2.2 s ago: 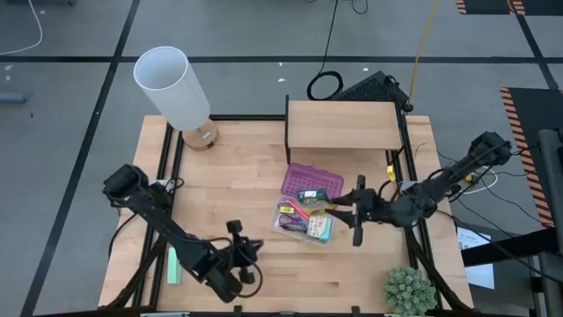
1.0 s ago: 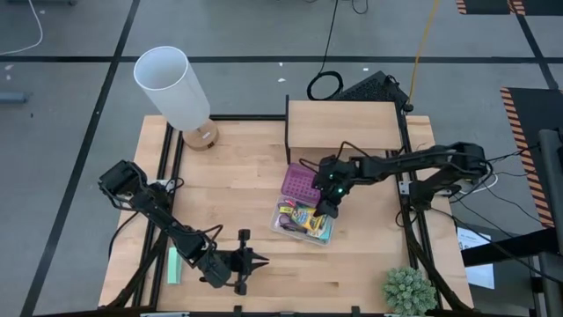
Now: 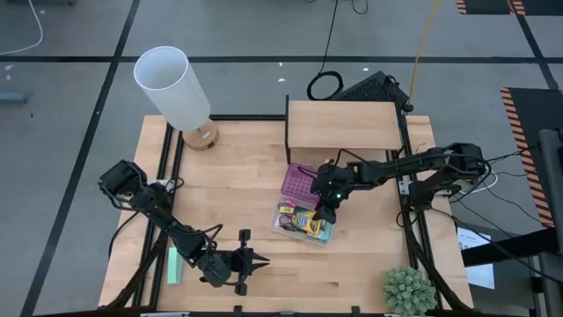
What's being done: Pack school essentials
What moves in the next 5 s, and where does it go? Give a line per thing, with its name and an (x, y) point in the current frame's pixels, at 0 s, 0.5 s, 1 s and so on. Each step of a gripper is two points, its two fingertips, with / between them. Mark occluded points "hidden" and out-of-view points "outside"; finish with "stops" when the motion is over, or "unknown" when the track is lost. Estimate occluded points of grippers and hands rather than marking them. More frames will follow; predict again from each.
robot's left gripper: (270, 262)/(270, 264) (270, 261)/(270, 264) (270, 261)/(270, 264) (270, 261)/(270, 264) (273, 251)/(273, 254) (272, 202)/(273, 205) (277, 185)/(277, 187) (269, 184)/(269, 187) (267, 184)/(267, 186) (264, 178)/(264, 180) (242, 173)/(243, 175)
robot's right gripper: (312, 219)/(313, 213) (311, 219)/(312, 210) (311, 218)/(314, 209) (313, 213)/(316, 204) (314, 208)/(314, 204) (320, 189)/(320, 188) (324, 179)/(324, 178) (329, 181)/(329, 179) (335, 182)/(335, 181) (340, 183)/(340, 182) (344, 183)/(344, 182)

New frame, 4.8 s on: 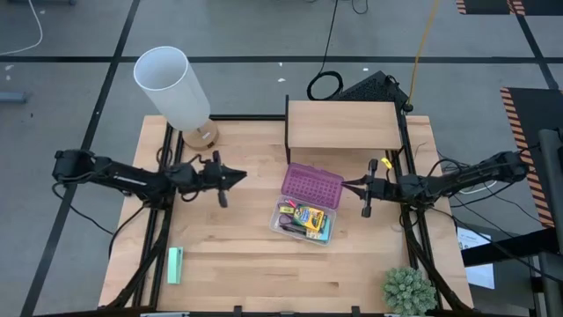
robot's left gripper: (249, 173)/(249, 175) (239, 174)/(240, 176) (234, 174)/(235, 176) (233, 175)/(234, 177) (234, 176)/(234, 178) (234, 176)/(234, 178) (231, 178)/(231, 180) (226, 177)/(227, 179) (223, 177)/(223, 179) stops
robot's right gripper: (342, 184)/(342, 183) (346, 182)/(346, 181) (348, 181)/(348, 180) (352, 180)/(352, 179) stops

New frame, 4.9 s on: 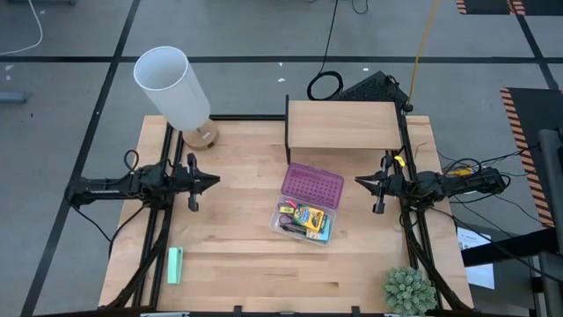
robot's right gripper: (354, 181)/(354, 180) (354, 181)/(354, 180) (354, 181)/(354, 180) (354, 181)/(354, 180) (354, 192)/(354, 191) (355, 200)/(355, 200) (353, 196)/(353, 196) (352, 188)/(352, 188) (352, 183)/(352, 183) stops

